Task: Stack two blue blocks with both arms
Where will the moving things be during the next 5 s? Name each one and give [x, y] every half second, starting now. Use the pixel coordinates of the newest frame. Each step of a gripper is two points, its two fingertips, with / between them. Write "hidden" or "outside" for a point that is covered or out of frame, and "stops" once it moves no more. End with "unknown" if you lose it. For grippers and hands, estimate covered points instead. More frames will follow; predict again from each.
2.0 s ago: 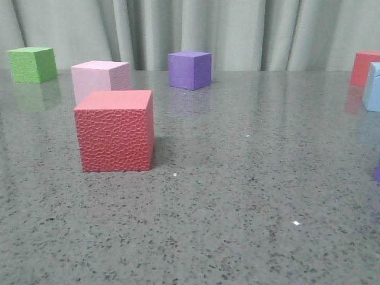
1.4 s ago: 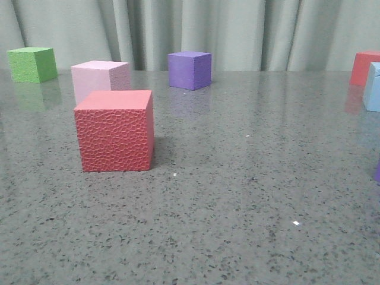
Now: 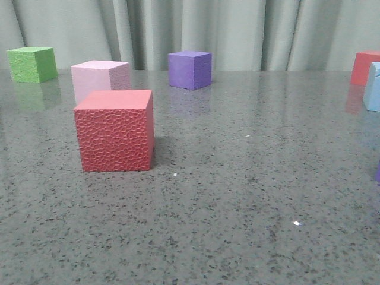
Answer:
light blue block with creased corner: [378, 87] [378, 87] [378, 87] [378, 87] [378, 87] [378, 87] [378, 87] [378, 87] [378, 82] [378, 69] [378, 57]
robot's right gripper: outside outside outside outside outside outside outside outside [368, 84]/outside [374, 85]/outside [376, 56]/outside

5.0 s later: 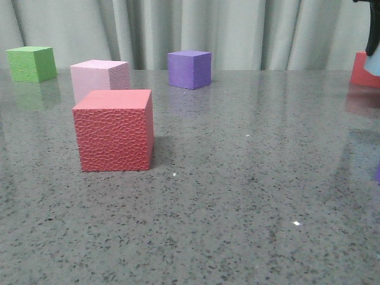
light blue block with creased corner: [378, 57] [307, 17] [240, 41] [219, 72] [215, 81] [214, 85] [213, 87] stops
robot's right gripper: [376, 56]/outside [287, 13]/[320, 18] [217, 41]/[249, 48] [196, 74]/[228, 81] [196, 77]/[227, 84] [196, 80]/[227, 87] [191, 79]/[232, 88] [188, 44]/[230, 54] outside outside outside

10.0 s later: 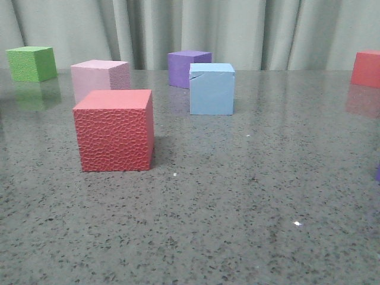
light blue block: hidden hidden hidden hidden hidden [72, 2] [133, 0] [164, 1] [190, 2] [200, 3] [202, 9]

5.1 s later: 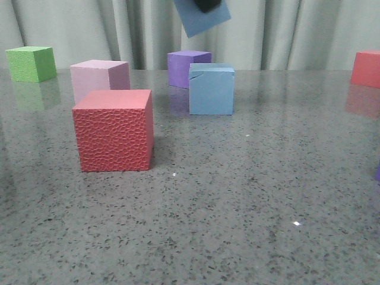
light blue block: [201, 10] [200, 26] [202, 30] [204, 35] [204, 38] [204, 38] [204, 38] [204, 38] [204, 38] [216, 45] [214, 45]
robot's left gripper: outside outside/[199, 6] outside/[201, 11] [197, 4]/[202, 16] [199, 7]/[205, 18] [198, 8]/[204, 19] [198, 8]/[203, 19] [198, 8]/[204, 19] [198, 7]/[204, 20] [197, 6]/[205, 21] [198, 4]/[206, 19]

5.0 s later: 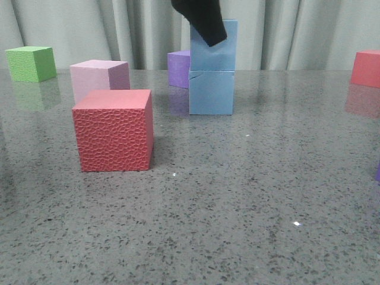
robot's left gripper: [198, 4]/[206, 19] outside outside outside outside outside outside outside outside outside outside

